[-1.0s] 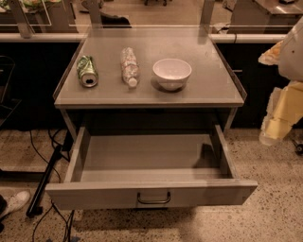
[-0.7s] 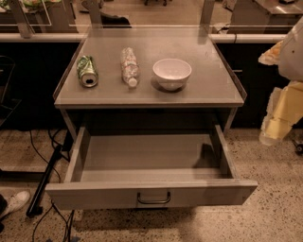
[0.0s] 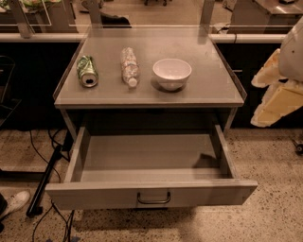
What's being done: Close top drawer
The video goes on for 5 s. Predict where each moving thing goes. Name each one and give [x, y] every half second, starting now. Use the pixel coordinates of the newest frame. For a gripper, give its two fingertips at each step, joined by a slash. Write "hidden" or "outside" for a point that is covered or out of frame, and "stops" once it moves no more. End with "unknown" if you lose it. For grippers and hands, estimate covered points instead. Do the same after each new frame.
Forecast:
robot gripper with yellow fingers: [253, 83]/[255, 123] [252, 95]/[254, 108] [253, 108]/[255, 113] [254, 130]/[256, 136] [253, 169]/[257, 175] [251, 176]/[254, 182] [233, 182]/[236, 188] [231, 189]/[234, 195] [225, 197]/[229, 202] [221, 196]/[225, 201] [218, 193]/[221, 198]

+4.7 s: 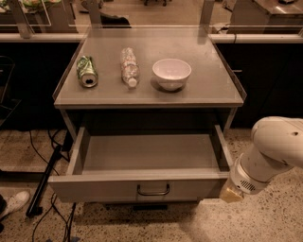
gray drawer with metal handle: [151, 156] [151, 155] [151, 150] [151, 143] [151, 137] [150, 133] [150, 128] [150, 125] [150, 122] [150, 120] [150, 119]
robot gripper with yellow fingers: [220, 195]/[223, 199] [217, 192]/[220, 197] [209, 181]/[213, 186] [201, 169]/[205, 174] [197, 162]/[200, 166] [192, 156]/[196, 161] [187, 151]/[191, 156] [186, 147]/[189, 151] [186, 143]/[189, 147] [184, 139]/[188, 144] [187, 142]/[191, 146]

